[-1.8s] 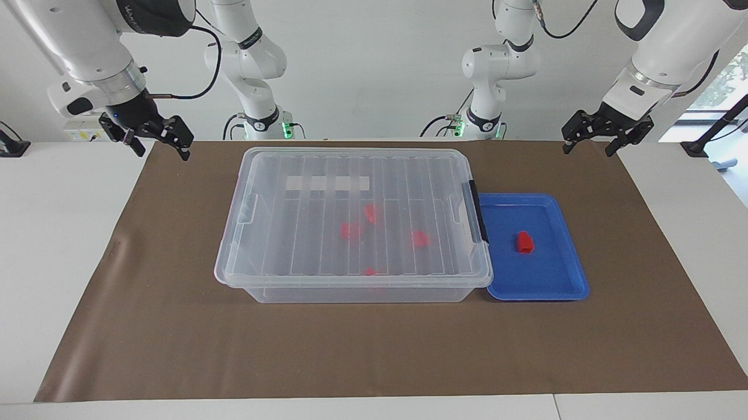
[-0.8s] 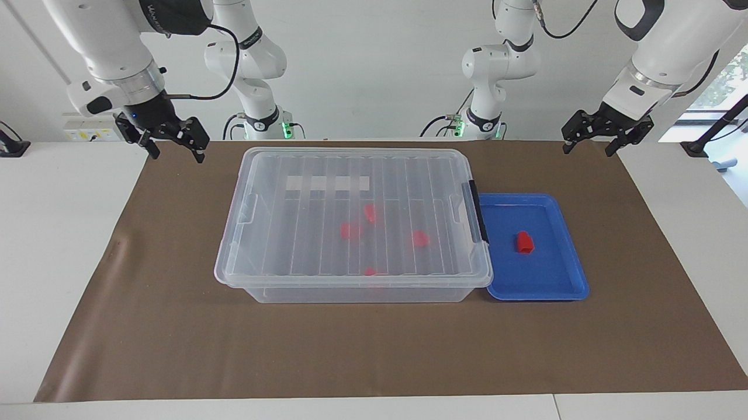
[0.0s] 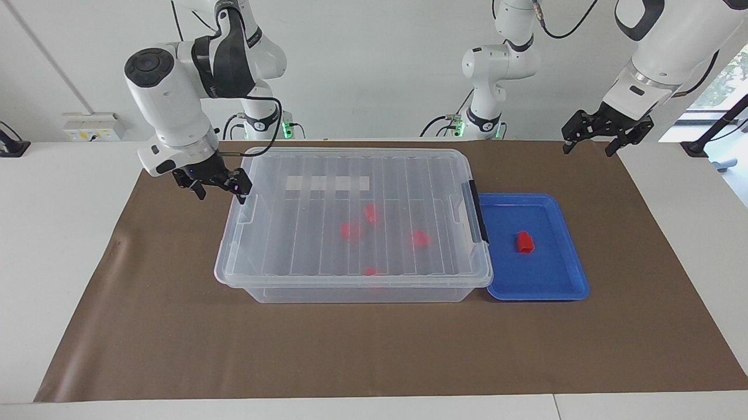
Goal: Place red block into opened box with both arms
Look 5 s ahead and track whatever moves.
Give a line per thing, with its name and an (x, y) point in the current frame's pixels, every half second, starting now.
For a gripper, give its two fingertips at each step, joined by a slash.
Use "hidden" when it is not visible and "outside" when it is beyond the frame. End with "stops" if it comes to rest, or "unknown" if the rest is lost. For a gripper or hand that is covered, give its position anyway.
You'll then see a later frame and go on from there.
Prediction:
clear plastic lid: (354, 215) (354, 215) (354, 215) (347, 215) (337, 215) (322, 214) (305, 213) (289, 213) (277, 211) (266, 210) (262, 210)
red block: (525, 241) (525, 241) (525, 241) (525, 241) (525, 241) (525, 241) (525, 241) (525, 242) (531, 234) (543, 201) (497, 190)
robot's left gripper: (570, 149)/(610, 151) (570, 149)/(610, 151) (570, 149)/(610, 151) (561, 166)/(600, 168) (538, 199)/(572, 201) (510, 234)/(541, 236) (506, 241)/(536, 243) (517, 244)/(530, 245) (523, 238)/(535, 239) (540, 199)/(554, 200) (475, 182)/(489, 183)
robot's right gripper: (205, 197)/(242, 201) (209, 206)/(245, 210) (208, 208)/(244, 211) (200, 211)/(235, 212) (188, 214)/(224, 215) (173, 215)/(210, 214) (155, 216)/(193, 214) (141, 215)/(179, 211) (129, 213)/(168, 209) (121, 211)/(160, 207) (117, 211)/(156, 206)

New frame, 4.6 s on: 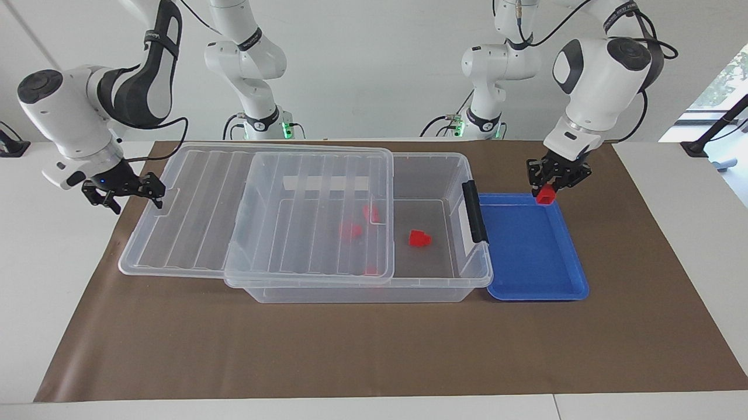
red block: (546, 194) (485, 189) (433, 189) (425, 208) (419, 217) stops
robot's left gripper: (537, 193)/(550, 194) (461, 178)/(474, 179) (426, 192)/(438, 192) (418, 212)/(429, 213) (409, 219)/(420, 219) (407, 216)/(434, 216) (420, 184)/(453, 184) (471, 179)/(505, 177) (530, 184)/(568, 183) (549, 169)/(588, 169) (547, 168)/(586, 168)
robot's right gripper: (119, 211)/(158, 206) (117, 211)/(156, 206) (115, 210)/(154, 205) (112, 210)/(151, 205) (106, 207)/(147, 202) (105, 186)/(147, 185) (101, 186)/(119, 186) (106, 199)/(106, 199) (124, 208)/(124, 208) (137, 211)/(137, 211) (146, 213)/(146, 213)

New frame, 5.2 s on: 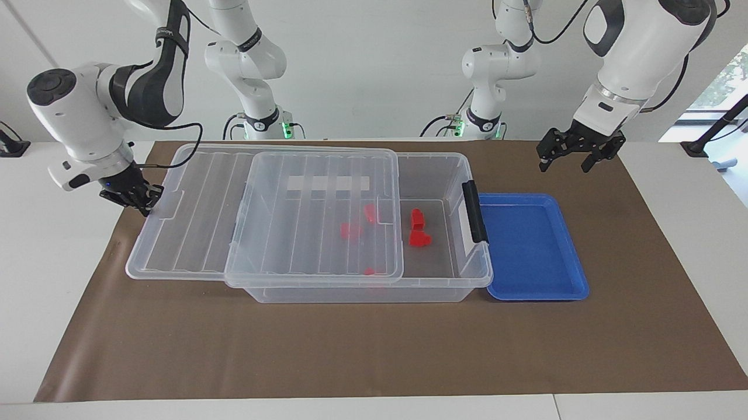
clear plastic lid: (271, 212) (282, 212) (292, 213) (308, 213) (329, 214) (338, 215) (346, 215) stops
robot's left gripper: (547, 168)/(586, 168) (548, 167)/(587, 167) (571, 161)/(610, 161) (568, 152)/(608, 153) stops
robot's right gripper: (148, 214)/(148, 214) (158, 215)/(158, 215) (166, 216)/(167, 216) (181, 218)/(182, 218) (203, 219)/(204, 219) (213, 218)/(213, 218) (221, 218)/(221, 218) (224, 218)/(224, 218) (223, 217)/(223, 217) (200, 188)/(202, 189) (151, 147)/(181, 151)

